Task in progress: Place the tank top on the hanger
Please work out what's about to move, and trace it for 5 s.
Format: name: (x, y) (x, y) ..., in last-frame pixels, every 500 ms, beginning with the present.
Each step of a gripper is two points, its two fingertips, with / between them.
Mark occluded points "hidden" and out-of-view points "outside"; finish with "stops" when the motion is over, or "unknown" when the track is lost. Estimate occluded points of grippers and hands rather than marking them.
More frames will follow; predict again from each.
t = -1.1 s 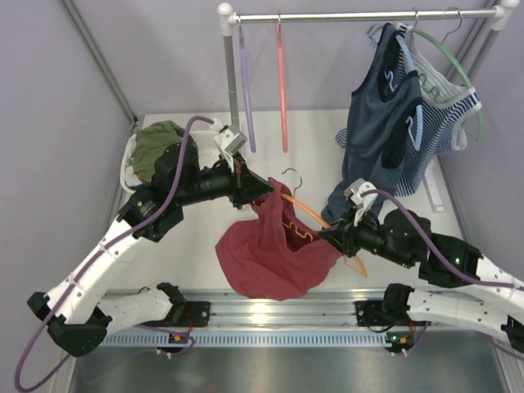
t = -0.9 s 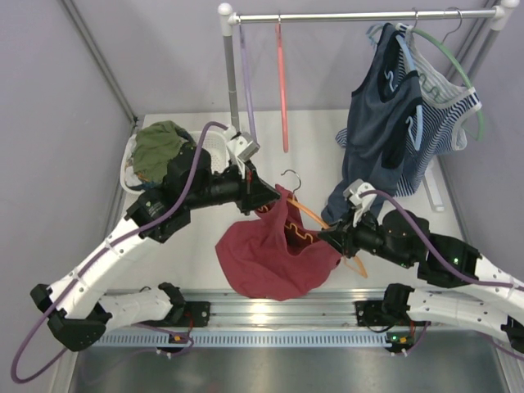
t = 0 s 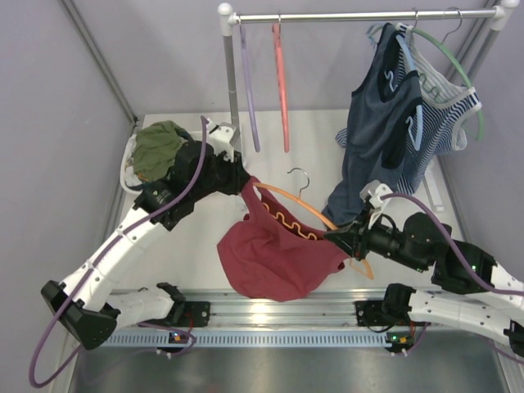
dark red tank top: (278, 250) (278, 251) (278, 252) (278, 252) (279, 251) (280, 248) (283, 247) (289, 246) (312, 234) (328, 205) (338, 176)
orange hanger: (309, 220) (309, 221) (309, 221) (310, 221) (311, 220) (314, 215) (320, 214) (331, 214) (359, 193) (364, 153) (370, 123)
robot's left gripper: (243, 174)/(249, 176) (243, 180)/(250, 183) (247, 184)/(254, 188) (250, 188)/(256, 192) (259, 191)/(259, 191) (254, 190)/(254, 190) (266, 182)/(266, 182) (266, 172)/(276, 177) (259, 162)/(269, 168) (263, 160)/(272, 167) (263, 159)/(272, 166)
robot's right gripper: (324, 232)/(326, 230) (322, 232)/(324, 230) (322, 232)/(323, 230) (322, 232)/(324, 230) (321, 231)/(323, 229) (326, 222)/(328, 220) (323, 226)/(325, 224) (339, 226)/(341, 225) (367, 205)/(370, 204) (361, 155)/(364, 155) (369, 100)/(372, 100)

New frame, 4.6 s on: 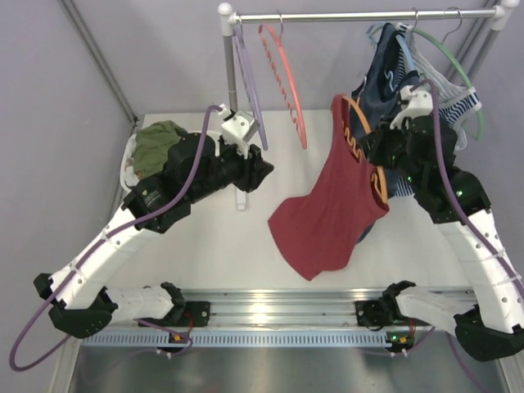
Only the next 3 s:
dark red tank top: (332, 199) (339, 170) (347, 142) (350, 131) stops
orange hanger: (365, 145) (371, 117) (378, 90) (379, 80) (378, 85) stops
robot's left gripper: (263, 160)/(272, 166) (263, 159)/(272, 166) (263, 159)/(273, 166) (263, 159)/(272, 165) (262, 164)/(271, 170) (251, 172)/(261, 178) (240, 193)/(250, 197)
robot's right gripper: (363, 138)/(366, 138) (369, 97)/(372, 97) (380, 75)/(384, 75) (375, 83)/(378, 83) (372, 87)/(407, 89) (379, 158)/(411, 160) (362, 210)/(390, 216)

